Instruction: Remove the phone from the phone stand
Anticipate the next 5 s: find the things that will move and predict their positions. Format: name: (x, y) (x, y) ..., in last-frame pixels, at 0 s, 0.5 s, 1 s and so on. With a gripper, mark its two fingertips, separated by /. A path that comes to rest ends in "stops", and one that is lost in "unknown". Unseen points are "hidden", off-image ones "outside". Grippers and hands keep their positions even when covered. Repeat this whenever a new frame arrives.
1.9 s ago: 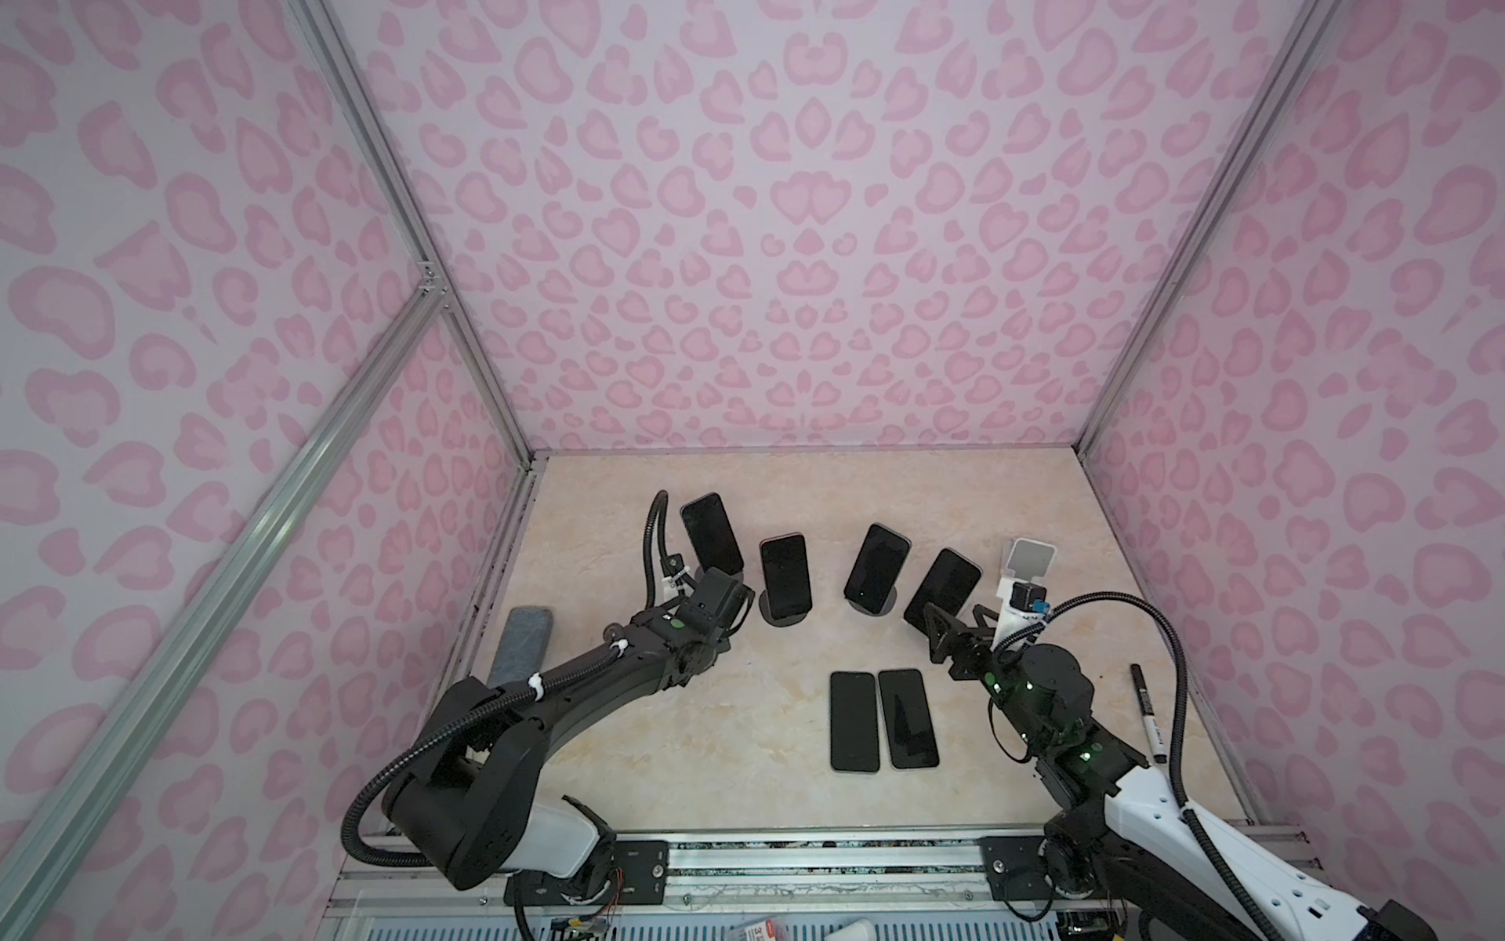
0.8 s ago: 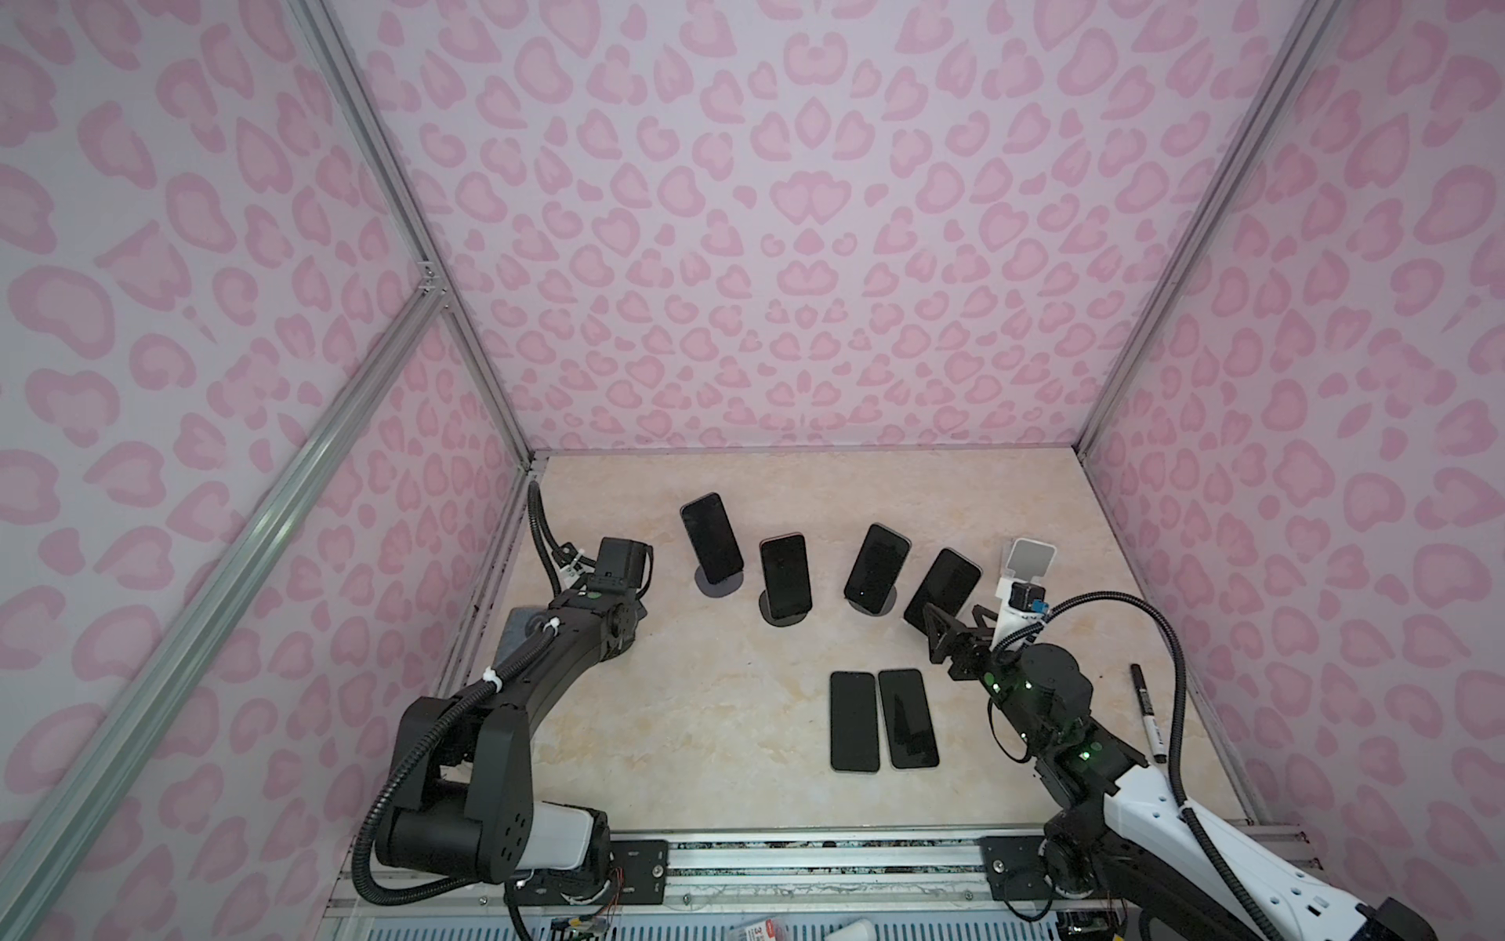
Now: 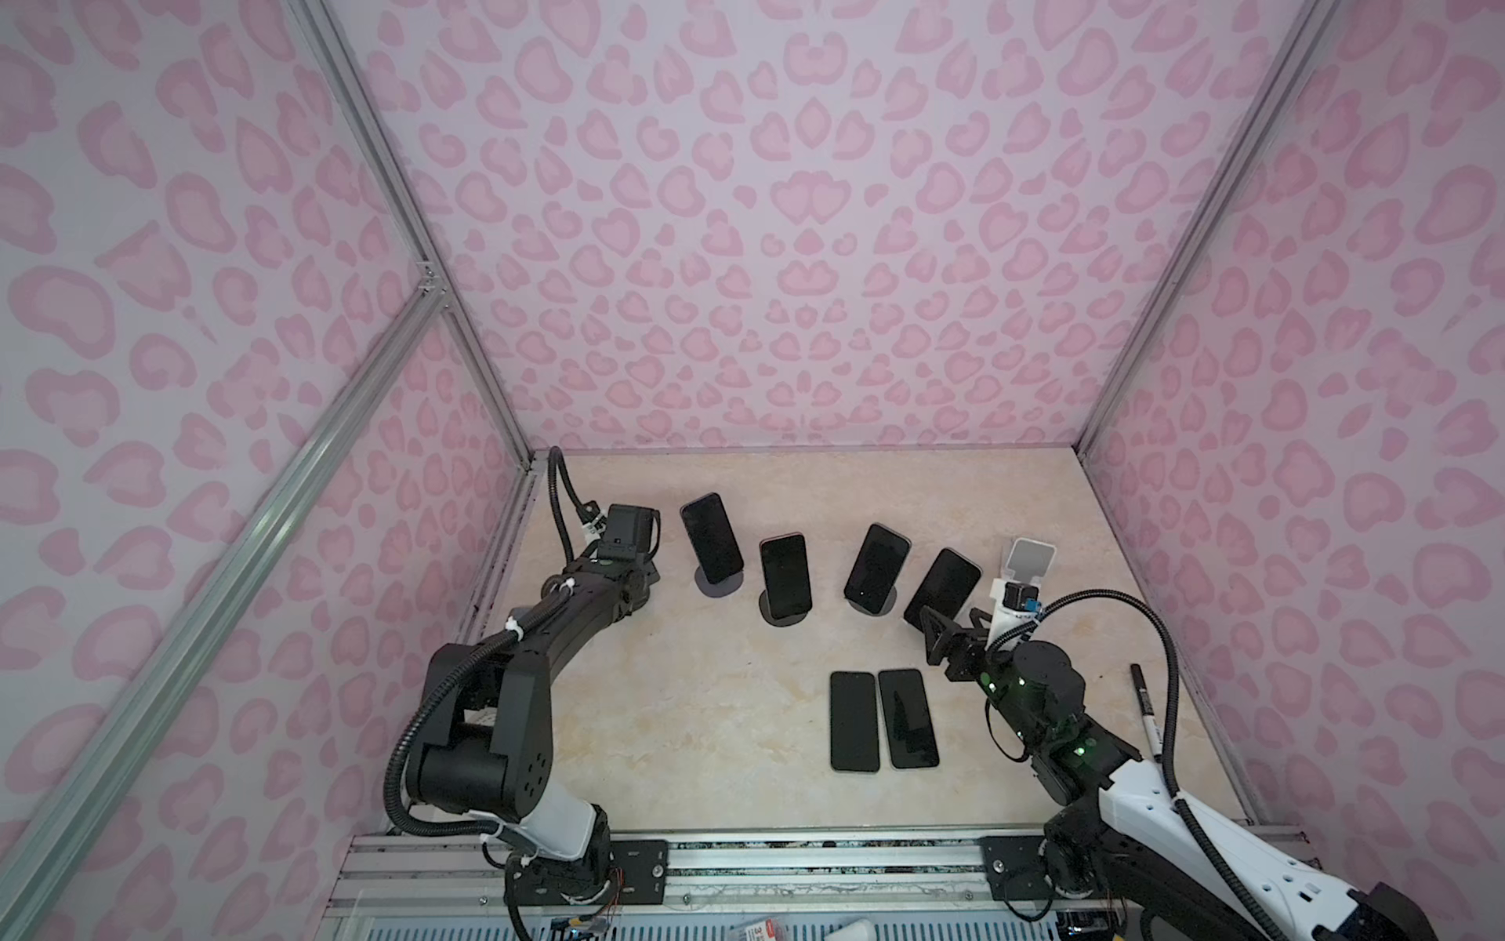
robot's left gripper: (599, 579)/(632, 563) (585, 579)/(618, 563) (579, 578)/(625, 552) (609, 551)/(664, 529) (695, 566)/(754, 555) (747, 554)/(811, 542) (762, 570)/(822, 557) (761, 582)/(819, 569) (760, 580)/(817, 570) stops

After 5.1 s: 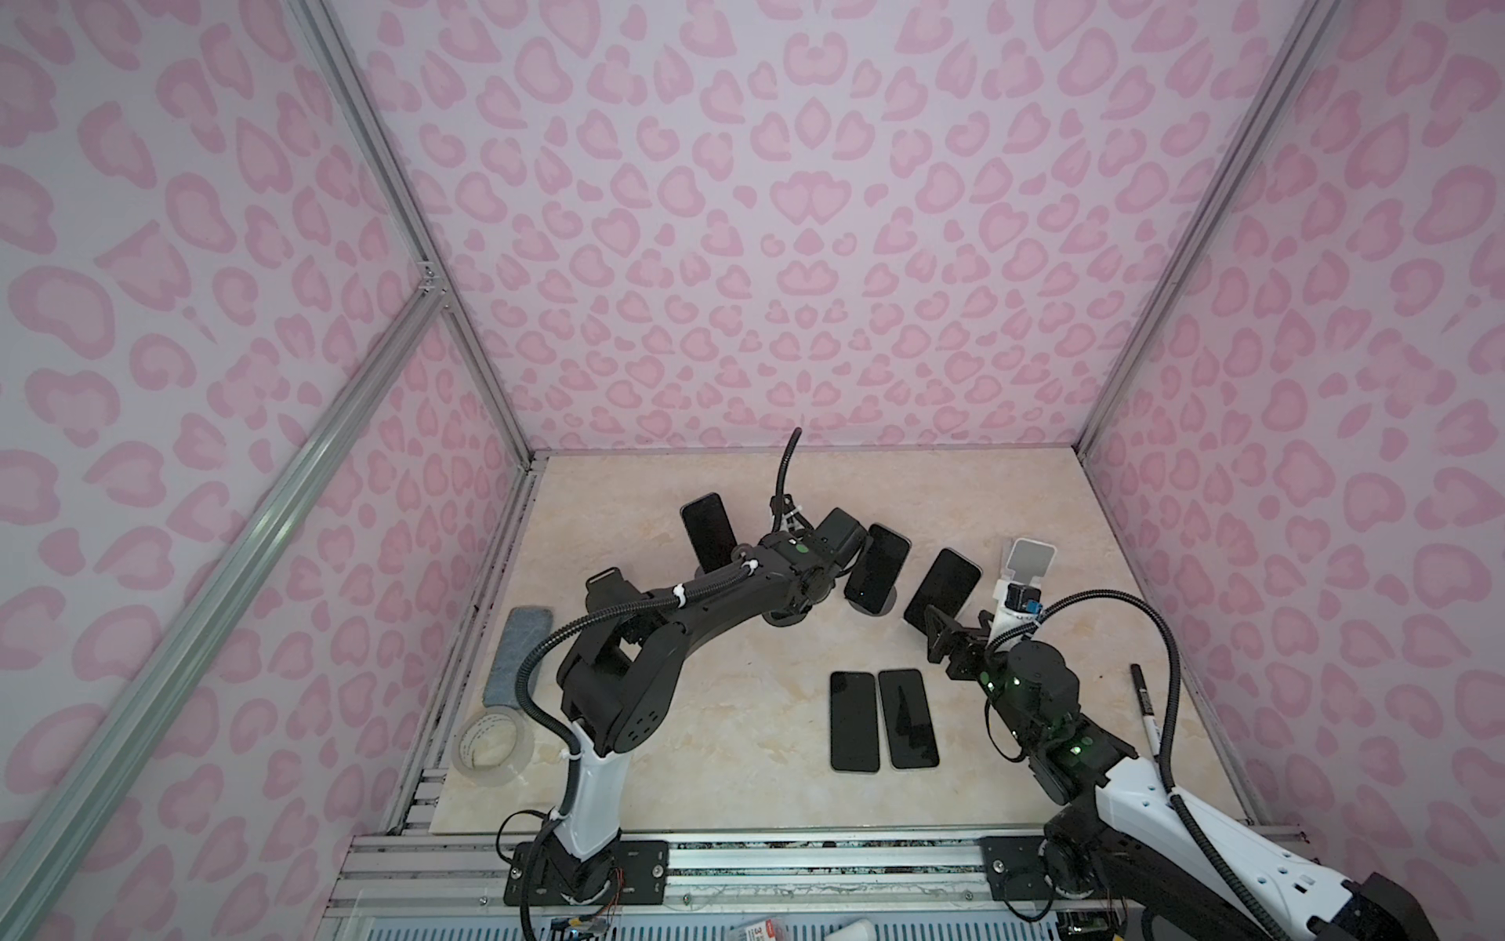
black smartphone: hidden hidden hidden hidden hidden (785, 692) (798, 710) stops
robot's left gripper: (756, 571)/(807, 563) (759, 572)/(802, 565) (758, 568)/(803, 565) (745, 573)/(793, 572) (744, 616)/(794, 618) (758, 671)/(807, 674) (779, 699)/(826, 704) (775, 712)/(821, 717) (771, 701)/(818, 706) (771, 703)/(821, 710) (779, 709)/(831, 709)
robot's right gripper: (928, 609)/(979, 614) (928, 610)/(978, 614) (926, 611)/(977, 615) (911, 612)/(960, 611) (893, 620)/(938, 610) (917, 611)/(964, 607) stops

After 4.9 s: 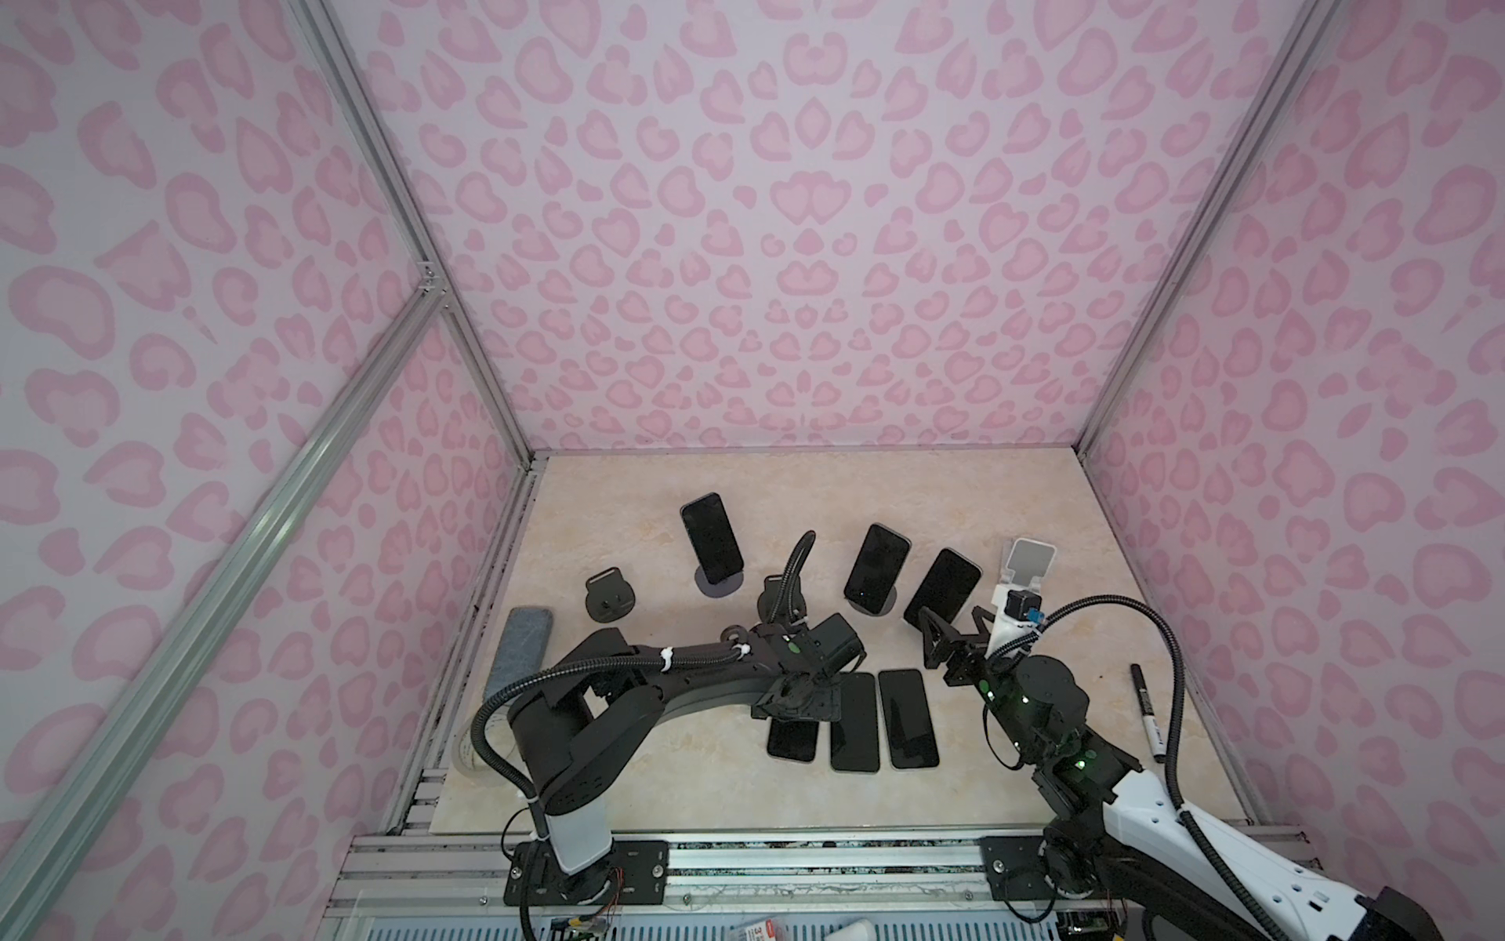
dark grey phone stand: (783, 600) (783, 600) hidden hidden (783, 600) (781, 596) (786, 546) stops
robot's left gripper: (776, 706)/(828, 707) (774, 703)/(829, 701) (732, 601)/(798, 598) (747, 582)/(807, 581) (755, 588)/(807, 587) (762, 587)/(797, 587) (772, 531)/(806, 532) (778, 525)/(811, 526) (773, 530)/(826, 535) (779, 516)/(837, 529) (667, 541)/(738, 546)

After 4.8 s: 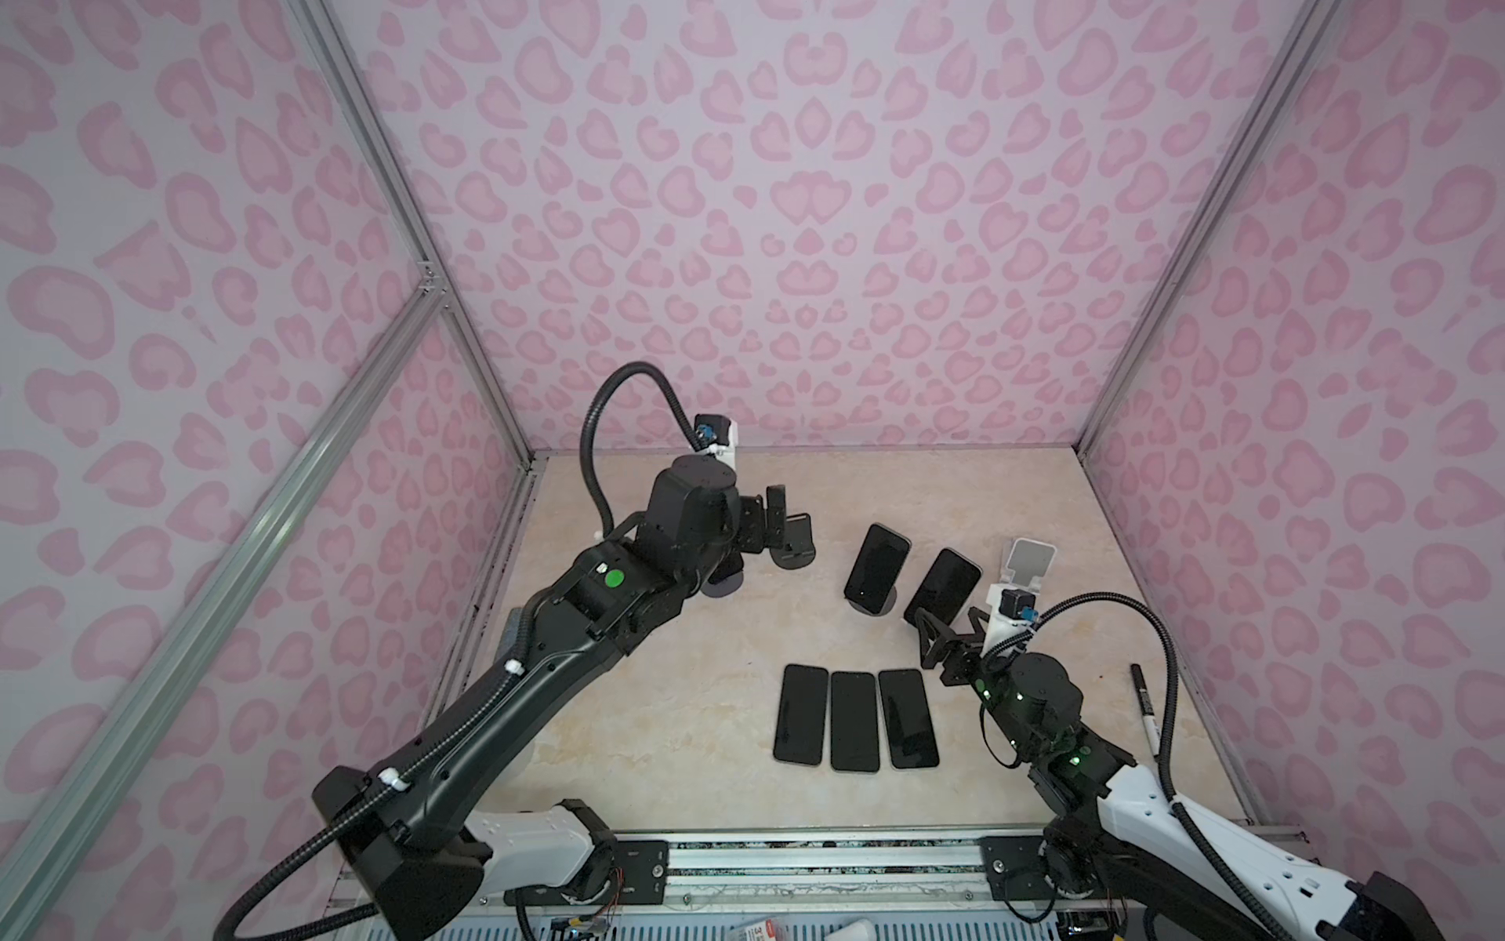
robot's left gripper: (712, 487)/(783, 494) (599, 555)/(675, 547) (592, 544)/(668, 536) (589, 555)/(662, 542) (591, 595)/(659, 582) (585, 646)/(644, 624) (592, 662)/(649, 637) (575, 681)/(623, 643) (584, 684)/(629, 645) (587, 686)/(632, 648) (575, 679)/(624, 646)
robot's right gripper: (918, 612)/(968, 611) (910, 605)/(959, 603) (850, 586)/(905, 572) (790, 537)/(849, 518) (747, 551)/(802, 523) (716, 533)/(772, 503) (698, 539)/(749, 512) (724, 562)/(775, 536) (695, 537)/(744, 512) (682, 537)/(730, 510) (683, 543)/(730, 515)

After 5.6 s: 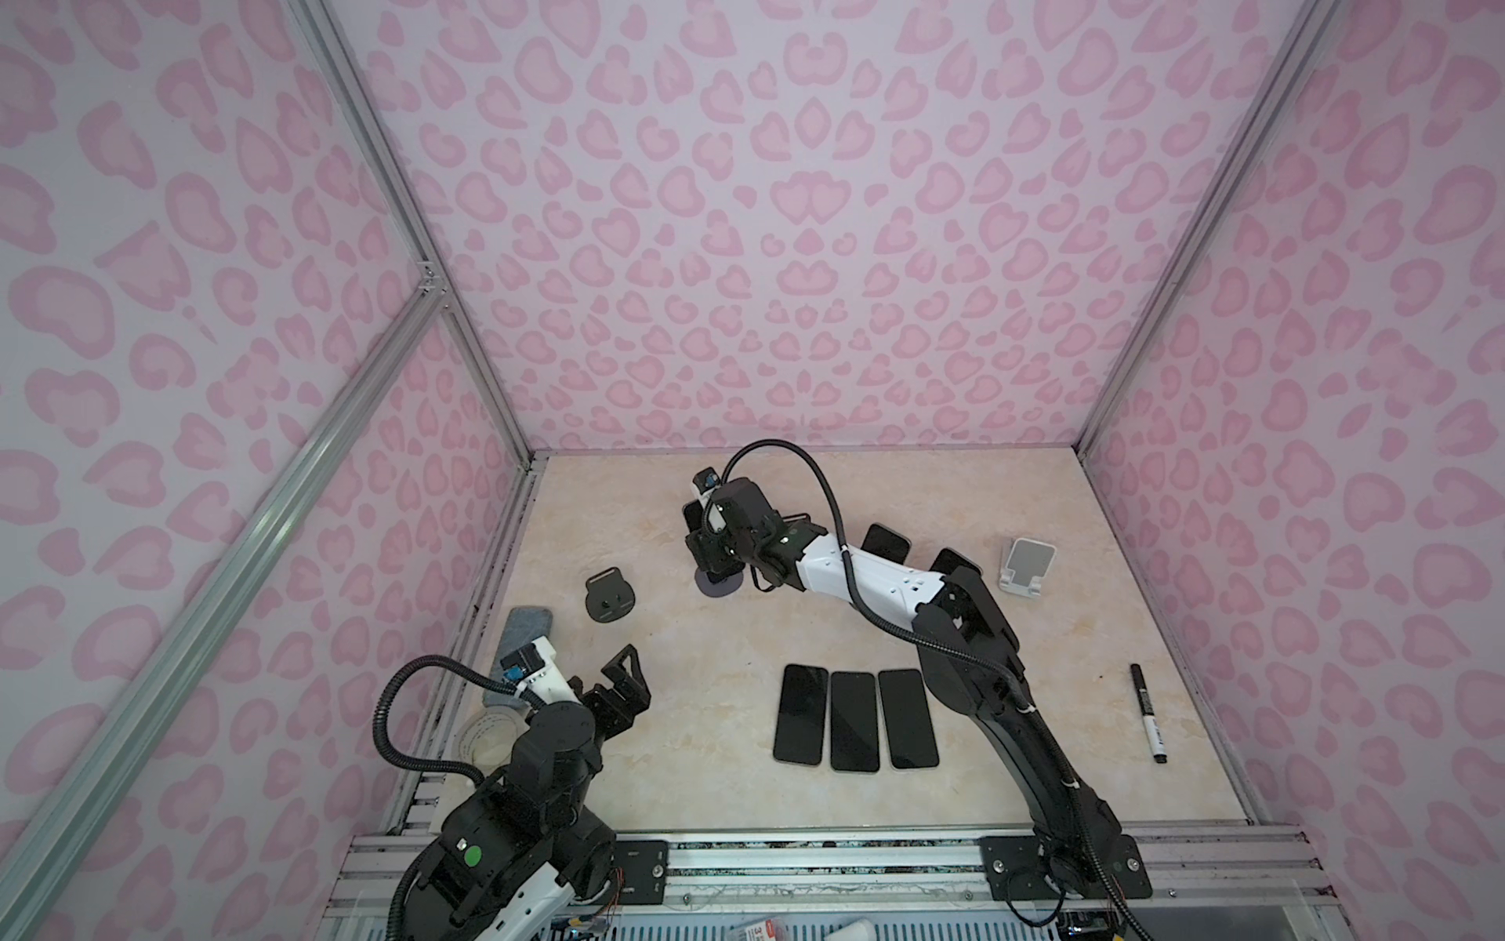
black smartphone: (712, 539) (712, 544) (714, 543) (722, 543) (744, 570) (745, 602) hidden (745, 681) (748, 689) stops
robot's left gripper: (581, 677)/(633, 648) (582, 675)/(633, 648) (581, 674)/(631, 647) (582, 671)/(632, 645) (598, 673)/(648, 647) (599, 672)/(650, 647) (597, 673)/(645, 648) (610, 668)/(659, 644) (625, 658)/(675, 635) stops
robot's right gripper: (686, 541)/(723, 520) (685, 545)/(719, 524) (688, 548)/(723, 528) (690, 544)/(727, 523) (719, 569)/(761, 554) (715, 594)/(759, 582) (717, 648)/(762, 642) (719, 677)/(764, 676) (727, 680)/(770, 682) (723, 682)/(768, 684) (711, 685)/(759, 686)

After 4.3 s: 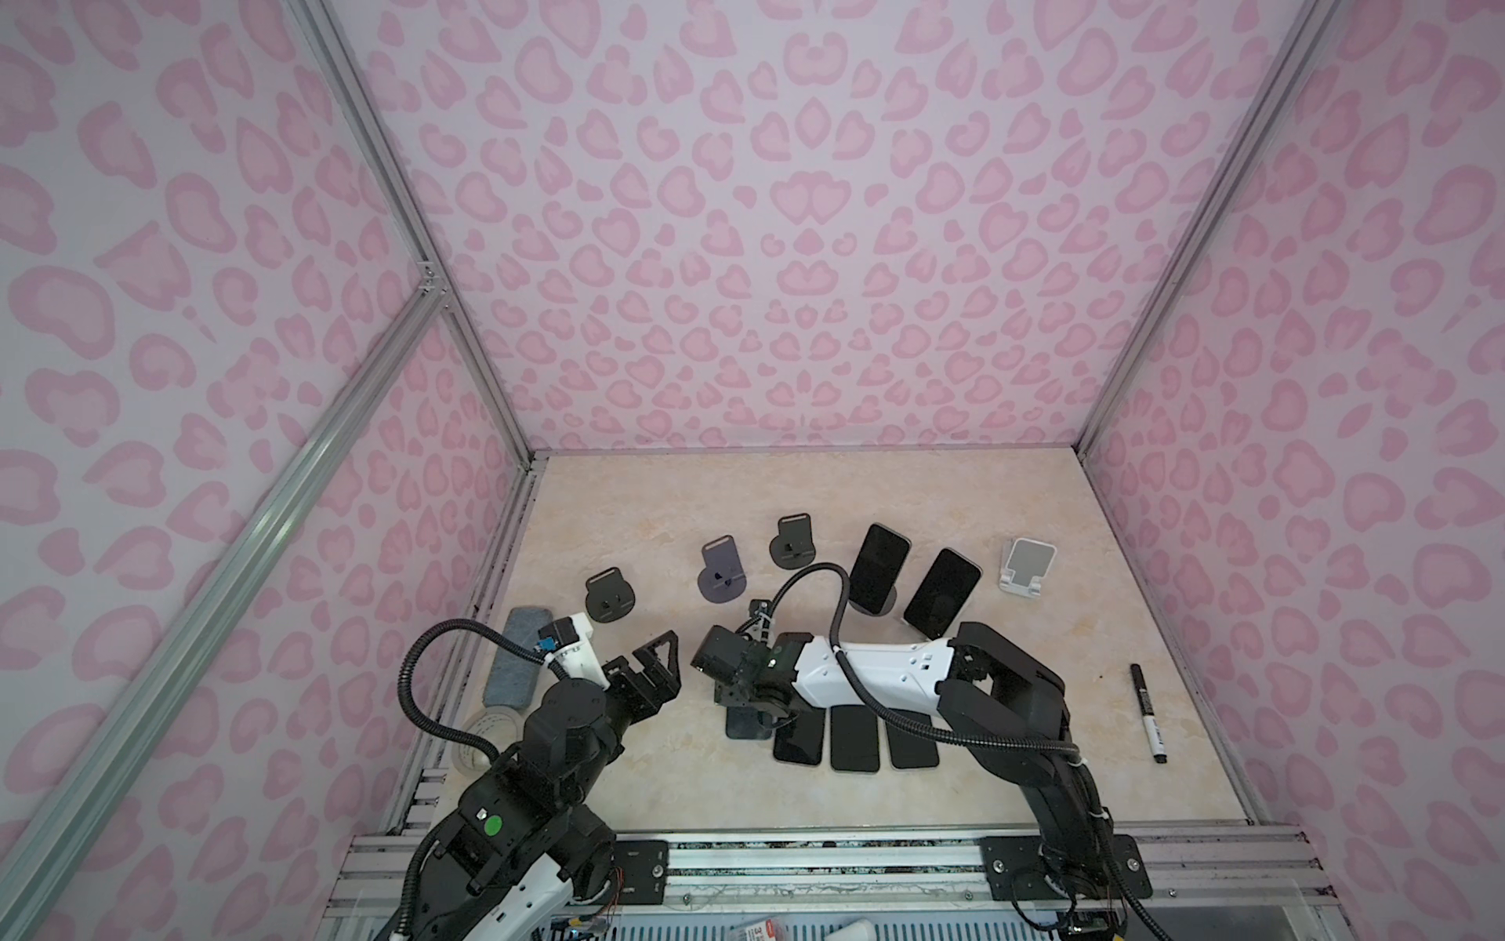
robot's left gripper: (626, 658)/(674, 635) (622, 661)/(667, 637) (622, 660)/(668, 634) (608, 658)/(653, 631) (578, 668)/(621, 638) (587, 670)/(632, 638) (605, 662)/(652, 632) (631, 668)/(679, 639) (683, 668)/(730, 649) (697, 648)/(746, 635) (673, 640)/(723, 626)
robot's right gripper: (725, 682)/(770, 684) (713, 685)/(761, 687) (715, 682)/(761, 685) (697, 668)/(751, 661) (698, 659)/(752, 643) (730, 665)/(776, 651) (717, 643)/(768, 628) (839, 586)/(899, 581) (958, 592)/(1022, 612) (981, 609)/(1045, 633) (954, 556)/(1016, 581)

